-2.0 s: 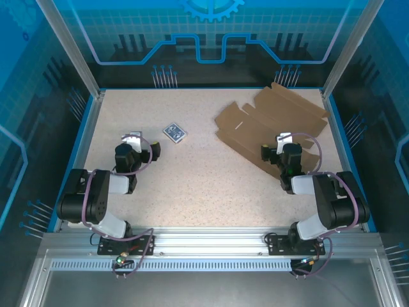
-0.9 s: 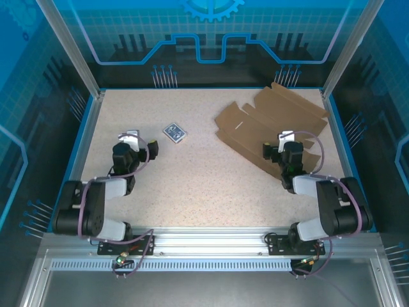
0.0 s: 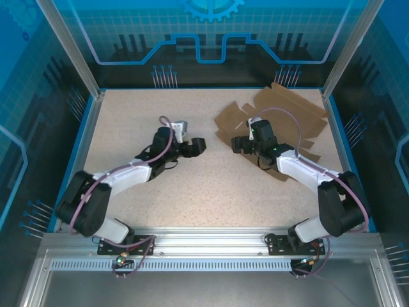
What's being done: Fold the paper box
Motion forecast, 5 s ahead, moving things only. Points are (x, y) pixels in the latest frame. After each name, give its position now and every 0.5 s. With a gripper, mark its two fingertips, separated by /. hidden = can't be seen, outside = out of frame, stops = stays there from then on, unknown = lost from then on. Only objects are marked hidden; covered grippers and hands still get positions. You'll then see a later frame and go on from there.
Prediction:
brown cardboard box blank: (273, 130) (273, 130) (273, 130) (269, 130) (261, 129) (252, 129) (249, 126) (246, 127) (250, 123) (255, 103) (255, 78)
robot's left gripper: (189, 142)/(204, 142) (210, 141)/(221, 140) (217, 139)/(223, 138) (222, 136)/(223, 135) (203, 126)/(204, 126) (197, 131)/(198, 131) (196, 127)/(197, 126) (195, 129)/(196, 129) (193, 129)/(197, 127) (183, 116)/(196, 115) (209, 123)/(225, 137)
robot's right gripper: (236, 141)/(257, 139) (245, 143)/(266, 142) (247, 147)/(268, 146) (247, 147)/(268, 145) (242, 143)/(264, 138) (230, 149)/(249, 142) (222, 164)/(236, 151) (227, 161)/(237, 151) (231, 156)/(231, 156) (247, 120)/(247, 120) (249, 95)/(249, 95)

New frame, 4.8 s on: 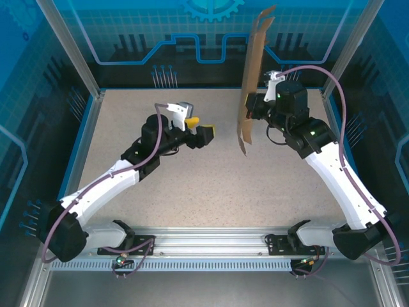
brown cardboard box blank: (254, 81) (256, 75) (257, 74) (257, 79) (254, 83) (244, 88) (226, 86) (212, 107) (213, 125) stops
robot's left gripper: (199, 120)/(214, 127) (223, 125)/(240, 148) (224, 112)/(240, 130) (231, 113)/(237, 120) (227, 114)/(229, 115) (204, 100)/(204, 100) (178, 79)/(178, 79) (177, 88)/(177, 89) (181, 97)/(181, 98) stops
robot's right gripper: (249, 97)/(249, 97) (245, 92)/(245, 92) (244, 93)/(244, 93) (244, 94)/(244, 94) (243, 94)/(248, 96) (249, 87)/(265, 88) (249, 93)/(267, 77) (244, 96)/(257, 74) (235, 97)/(241, 73) (230, 100)/(231, 90) (231, 95)/(231, 95)

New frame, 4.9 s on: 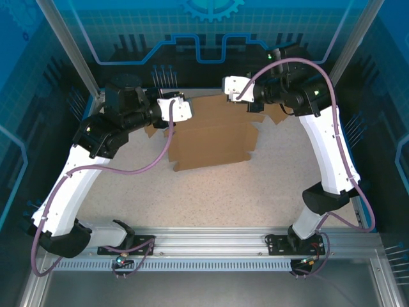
brown cardboard box blank: (213, 127) (216, 118) (220, 109) (223, 100) (219, 106) (219, 112) (219, 120) (219, 127) (222, 148) (229, 164) (229, 164)
robot's left gripper: (184, 98)/(184, 99) (169, 72)/(186, 99) (135, 89)/(161, 103) (148, 92)/(167, 104) (155, 68)/(171, 84) (168, 75)/(170, 78) (163, 82)/(163, 83) (172, 88)/(172, 88) (188, 103)/(192, 103) (182, 117)/(189, 116) (196, 140)/(203, 140)
robot's right gripper: (231, 96)/(231, 94) (242, 84)/(242, 84) (258, 79)/(258, 79) (260, 86)/(260, 86) (258, 90)/(258, 90) (256, 92)/(256, 92) (256, 90)/(256, 90) (252, 93)/(252, 93) (254, 115)/(254, 115) (260, 136)/(260, 136) (259, 135)/(259, 134)

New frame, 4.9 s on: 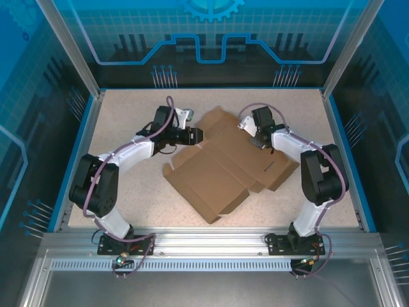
robot's left gripper: (196, 135)/(203, 135) (196, 140)/(204, 141) (218, 155)/(224, 160) (224, 163)/(230, 167) (227, 160)/(233, 163) (227, 159)/(233, 162) (227, 158)/(233, 162) (227, 158)/(233, 162) (221, 159)/(229, 163) (204, 144)/(214, 147) (196, 142)/(207, 146)
robot's right gripper: (260, 135)/(260, 135) (255, 129)/(255, 129) (258, 131)/(258, 131) (259, 130)/(259, 130) (257, 130)/(257, 130) (246, 138)/(246, 138) (249, 137)/(249, 137) (251, 135)/(251, 135) (252, 137)/(252, 136) (253, 133)/(253, 133) (250, 130)/(250, 130)

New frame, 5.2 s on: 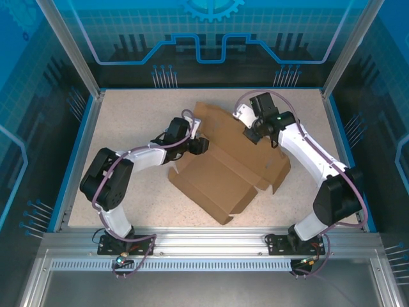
robot's left gripper: (196, 139)/(207, 143) (193, 139)/(204, 143) (193, 136)/(205, 140) (198, 137)/(205, 141) (203, 140)/(210, 143) (208, 146)/(215, 150) (199, 135)/(208, 139) (202, 110)/(211, 115) (208, 111)/(214, 114) (212, 114)/(218, 117) (212, 120)/(218, 123)

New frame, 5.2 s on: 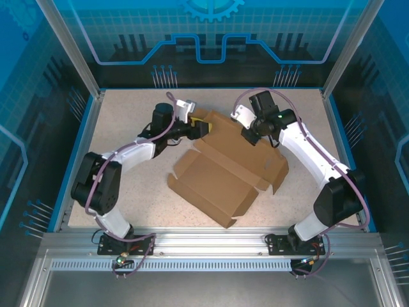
robot's left gripper: (204, 122)/(211, 125) (174, 119)/(184, 120) (164, 120)/(175, 118) (170, 124)/(181, 122) (180, 129)/(189, 128) (188, 132)/(195, 131) (180, 129)/(188, 128) (177, 110)/(185, 108) (192, 124)/(199, 123) (198, 130)/(205, 131) (202, 134)/(208, 136)

